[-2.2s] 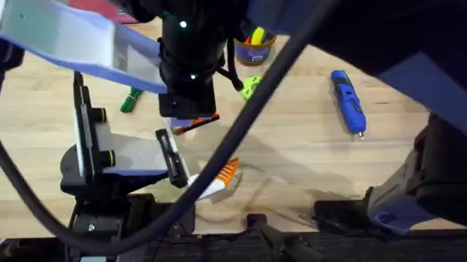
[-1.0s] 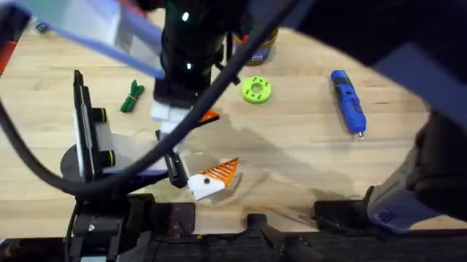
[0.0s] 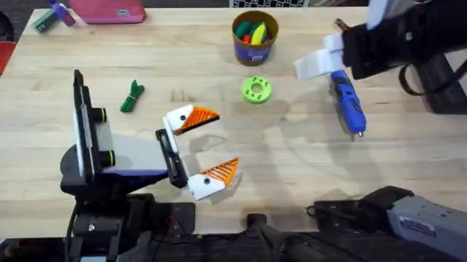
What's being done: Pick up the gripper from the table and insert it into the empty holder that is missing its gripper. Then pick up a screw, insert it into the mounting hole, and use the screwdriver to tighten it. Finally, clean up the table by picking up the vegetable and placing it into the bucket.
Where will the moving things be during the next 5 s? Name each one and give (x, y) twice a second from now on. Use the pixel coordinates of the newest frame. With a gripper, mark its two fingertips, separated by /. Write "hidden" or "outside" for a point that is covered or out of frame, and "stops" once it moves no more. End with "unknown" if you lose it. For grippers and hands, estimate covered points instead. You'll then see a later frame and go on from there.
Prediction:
blue electric screwdriver: (349, 103) (349, 103) (349, 103) (349, 103) (349, 103) (349, 103) (349, 103) (349, 102) (356, 82) (347, 32) (296, 14)
left gripper: (220, 116)/(239, 158) (220, 116)/(239, 158) (220, 116)/(239, 158) (225, 127)/(233, 145) (228, 134)/(229, 136) stops
right gripper: (298, 79)/(296, 64) (307, 75)/(306, 64) (307, 75)/(306, 64) (314, 75)/(337, 69) (325, 79)/(364, 78) (326, 93)/(364, 93) (330, 97)/(362, 97) (336, 97)/(361, 98) (345, 72)/(367, 74) (356, 27)/(379, 31) outside

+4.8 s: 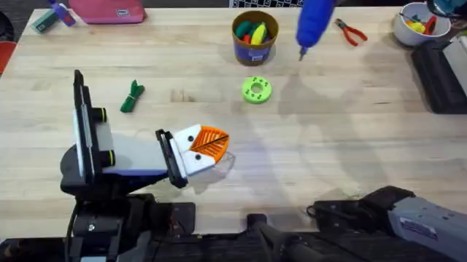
blue electric screwdriver: (319, 12) (261, 18) (219, 38) (182, 62) (168, 65) (164, 71) (163, 73) (164, 75) (164, 78) (163, 79) (150, 64)
right gripper: outside outside (205, 2)/(215, 0) (159, 46)/(172, 19) (150, 71)/(162, 42) (150, 85)/(161, 53) (150, 87)/(161, 56) (151, 90)/(161, 58) (152, 92)/(161, 61) (151, 93)/(161, 63) (131, 71)/(143, 40)

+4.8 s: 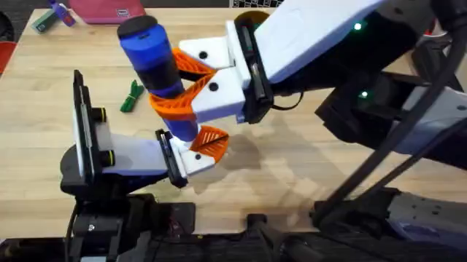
blue electric screwdriver: (161, 79) (135, 41) (198, 49) (318, 37) (332, 56) (318, 84) (315, 90) stops
left gripper: (228, 133)/(229, 135) (228, 134)/(229, 136) (228, 134)/(229, 136) (228, 134)/(229, 136) (228, 134)/(229, 136) (227, 132)/(230, 139) (223, 122)/(236, 151) (214, 113)/(235, 151) (189, 97)/(215, 119) (169, 84)/(181, 96) (125, 89)/(153, 98)
right gripper: (149, 95)/(158, 63) (104, 35)/(120, 6) (166, 33)/(182, 12) (287, 15)/(303, 6) (310, 65)/(323, 37) (303, 93)/(309, 76) (306, 105)/(314, 78) (309, 90)/(317, 64) (293, 75)/(297, 57) (290, 78)/(288, 64) (289, 90)/(288, 77)

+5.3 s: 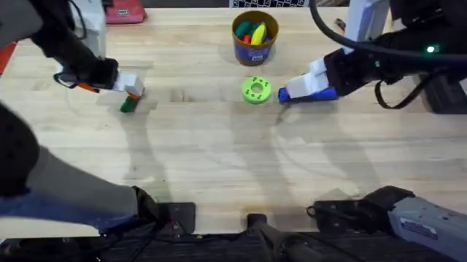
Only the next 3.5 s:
green toy vegetable bundle: (132, 97) (131, 94) (129, 91) (145, 51) (206, 15) (252, 22) (253, 26) (251, 27)
left gripper: (99, 92)/(137, 98) (110, 91)/(135, 96) (121, 91)/(133, 94) (142, 50)/(150, 53) (204, 11)/(212, 15) (249, 20)/(258, 23) (243, 20)/(267, 30) outside

